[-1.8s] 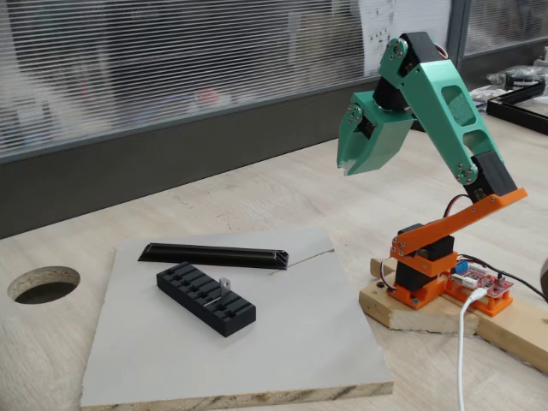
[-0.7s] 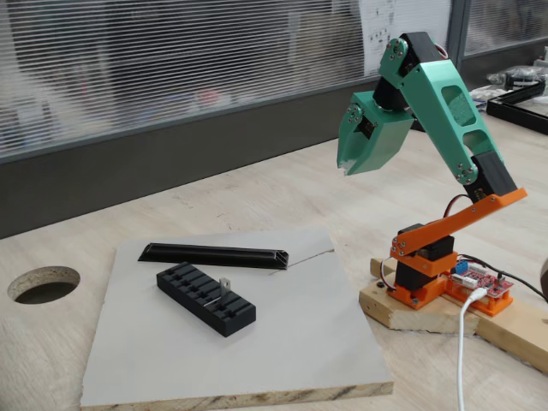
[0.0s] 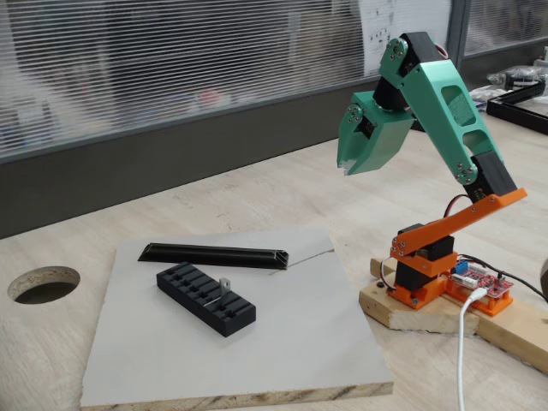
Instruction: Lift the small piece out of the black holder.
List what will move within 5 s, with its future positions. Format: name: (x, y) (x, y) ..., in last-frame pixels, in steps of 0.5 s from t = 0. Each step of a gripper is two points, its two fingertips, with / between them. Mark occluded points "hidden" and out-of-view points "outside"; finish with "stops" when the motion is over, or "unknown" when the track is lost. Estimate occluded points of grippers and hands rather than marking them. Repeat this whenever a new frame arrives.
gripper: (373, 186)/(370, 181) (373, 186)/(370, 181) (350, 207)/(345, 204) (299, 234)/(296, 231) (255, 274)/(252, 269) (237, 283)/(233, 276) (247, 283)/(237, 267) (248, 284)/(234, 268) (247, 292)/(235, 275) (252, 303)/(240, 287) (252, 300)/(241, 283)

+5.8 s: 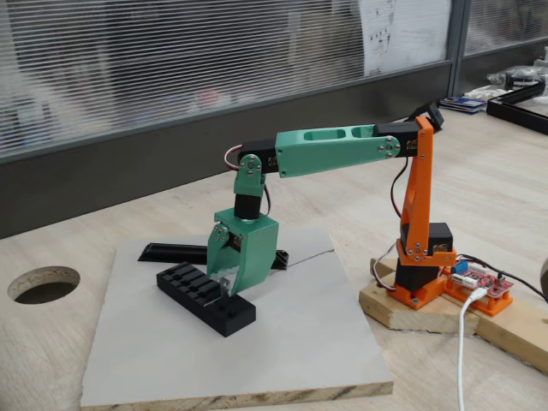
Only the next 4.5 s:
small metal L-bracket: (221, 293) (222, 294) (224, 296) (225, 295) (221, 284) (218, 274) (217, 234) (230, 174) (237, 153) (244, 142)
gripper: (252, 300)/(240, 284) (253, 300)/(239, 284) (253, 300)/(239, 285) (253, 298)/(252, 296) (253, 297)/(251, 296) (244, 275)/(243, 274) (239, 240)/(237, 239) (246, 190)/(245, 188) (260, 158)/(260, 156) (262, 154)/(262, 152)

